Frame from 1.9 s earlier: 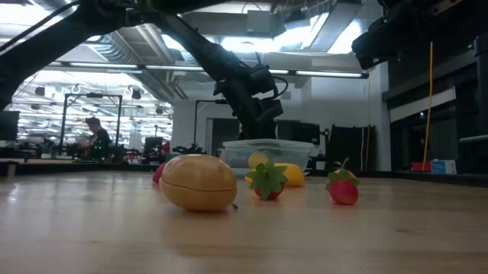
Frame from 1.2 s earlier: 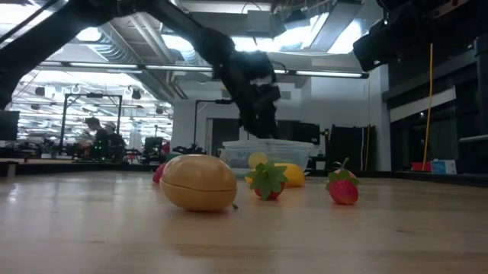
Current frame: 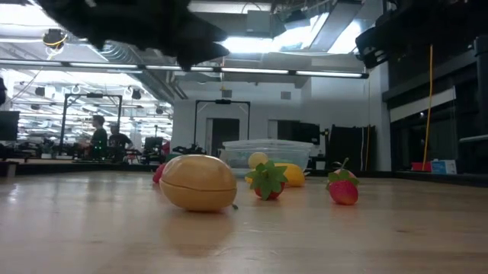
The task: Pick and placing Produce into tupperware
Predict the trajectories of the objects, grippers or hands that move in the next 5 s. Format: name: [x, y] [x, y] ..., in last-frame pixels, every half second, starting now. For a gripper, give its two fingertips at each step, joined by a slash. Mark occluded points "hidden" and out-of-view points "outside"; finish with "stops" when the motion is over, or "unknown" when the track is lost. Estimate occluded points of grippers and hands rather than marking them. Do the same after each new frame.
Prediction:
yellow toy banana: [277, 175] [277, 175] [277, 175] [277, 175] [277, 175] [274, 175] [267, 175] stops
robot's left gripper: [229, 50]/[226, 36] [204, 51]/[194, 36] [193, 58]/[182, 44] [192, 65]/[180, 52] [191, 69]/[179, 56] stops
robot's right gripper: [367, 46]/[364, 48] [317, 94]/[314, 96] [286, 98]/[286, 98] [274, 117]/[270, 118] [281, 148]/[274, 141] [282, 163]/[274, 153] [281, 192]/[272, 177] [271, 177]/[264, 163] [261, 173]/[256, 161] [258, 173]/[256, 164] [263, 186]/[259, 176]

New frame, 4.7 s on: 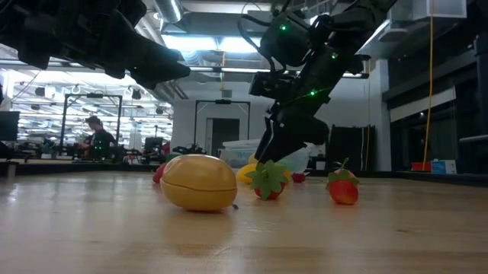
yellow toy banana: [264, 175] [265, 175] [267, 175] [264, 160] [260, 123] [287, 94] [317, 78] [325, 69] [331, 58] [331, 59] [327, 79]
robot's right gripper: [258, 173]/[256, 164] [262, 194]/[258, 184] [260, 193]/[258, 188] [258, 176]/[256, 172] [247, 135]/[248, 134] [279, 88]/[279, 92] [305, 77]/[303, 82] [314, 67]/[310, 73] [325, 53]/[319, 60] [320, 53]/[317, 60] [316, 78]/[318, 82]

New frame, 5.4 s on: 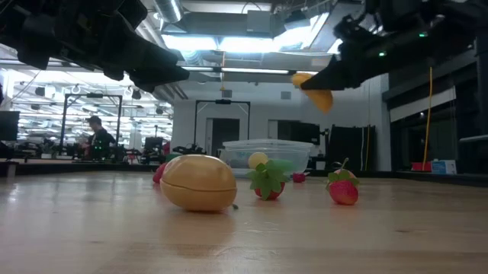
yellow toy banana: [314, 91] [279, 105] [276, 122] [279, 136] [286, 146] [288, 147] [291, 148] [289, 165] stops
robot's right gripper: [300, 93]/[302, 93] [269, 108]/[269, 108] [266, 124]/[265, 125] [267, 142]/[266, 144] [278, 151]/[277, 154] [280, 152]/[278, 154] [284, 153]/[282, 156] [281, 149]/[280, 151] [280, 125]/[280, 125] [301, 80]/[300, 80] [331, 42]/[330, 42]

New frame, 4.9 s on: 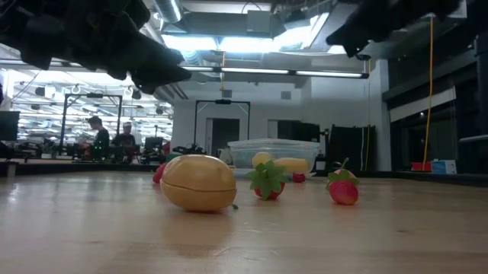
tan toy potato: [199, 183] [199, 183] [199, 183] [199, 183] [199, 183] [199, 183] [199, 183] [196, 183] [177, 181] [149, 182] [154, 181]
robot's left gripper: [192, 75]/[182, 61] [196, 53]/[186, 35] [204, 47]/[195, 29] [221, 31]/[210, 13] [244, 47]/[229, 36] [207, 110]/[173, 111] [213, 100]/[174, 97] [213, 148]/[172, 157] [213, 168]/[173, 182] [208, 169]/[168, 182] [211, 123]/[170, 127]
robot's right gripper: [328, 47]/[328, 47] [345, 48]/[345, 48] [352, 46]/[351, 46] [368, 41]/[368, 42] [371, 41]/[371, 41] [382, 41]/[382, 42] [390, 37]/[389, 38] stops

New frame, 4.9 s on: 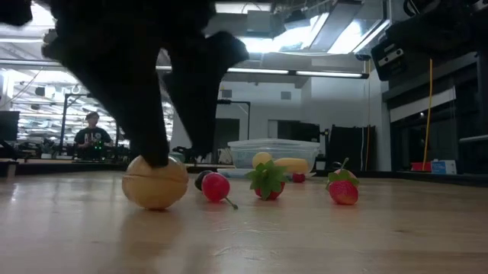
tan toy potato: [155, 181] [149, 180] [149, 180] [140, 178] [101, 175] [38, 175] [8, 174] [1, 172] stops
robot's left gripper: [204, 149]/[163, 159] [188, 111]/[139, 114] [190, 142]/[150, 143] [187, 143]/[164, 145] [144, 195]/[125, 207] [158, 192]/[142, 204] [225, 118]/[219, 128] [122, 39]/[111, 38] [31, 104]/outside outside outside
robot's right gripper: [390, 40]/[390, 40] [391, 41]/[390, 42] [391, 41]/[390, 41] [391, 41]/[390, 41] [391, 41]/[390, 41] [391, 41]/[390, 41] [391, 41]/[390, 41] [384, 39]/[383, 39] [379, 43]/[379, 43] stops

